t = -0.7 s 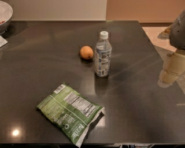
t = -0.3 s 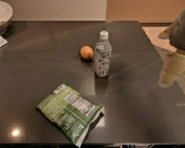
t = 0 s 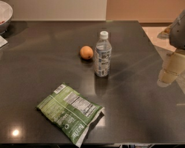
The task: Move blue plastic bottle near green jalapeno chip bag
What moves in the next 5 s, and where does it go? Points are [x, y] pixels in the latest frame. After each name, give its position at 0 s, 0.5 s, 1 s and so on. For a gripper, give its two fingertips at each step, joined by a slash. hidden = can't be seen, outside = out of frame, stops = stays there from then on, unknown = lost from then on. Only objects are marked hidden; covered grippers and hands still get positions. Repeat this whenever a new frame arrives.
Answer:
clear plastic bottle with blue label: [103, 56] [103, 56] [103, 56] [103, 56] [103, 56] [103, 57] [102, 57] [101, 61] [99, 68] [97, 73] [96, 74]
robot gripper: [161, 85]/[158, 36] [137, 75]/[138, 35] [121, 69]/[124, 34] [111, 67]/[114, 35] [104, 66]/[107, 38] [102, 63]/[105, 41] [100, 61]/[103, 45] [99, 65]/[102, 48] [98, 73]/[100, 54] [95, 79]/[98, 59] [95, 80]/[97, 61]

